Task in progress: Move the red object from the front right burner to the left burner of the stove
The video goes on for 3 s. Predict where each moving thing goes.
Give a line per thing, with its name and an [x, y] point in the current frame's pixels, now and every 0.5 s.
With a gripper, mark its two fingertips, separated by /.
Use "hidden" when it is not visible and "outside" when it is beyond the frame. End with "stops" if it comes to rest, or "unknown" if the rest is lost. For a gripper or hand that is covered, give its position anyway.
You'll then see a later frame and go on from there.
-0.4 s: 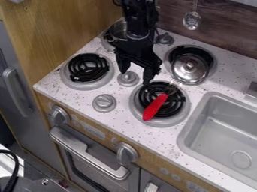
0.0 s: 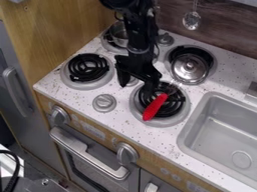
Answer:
red-handled fork: [161, 101] [161, 101] [161, 101] [154, 96] [110, 58] [82, 63] [84, 70]
black robot gripper: [123, 87]/[146, 98] [135, 97]/[156, 107] [146, 107]/[166, 117] [144, 103]/[157, 108] [100, 65]/[113, 69] [71, 72]/[85, 75] [73, 78]/[90, 81]

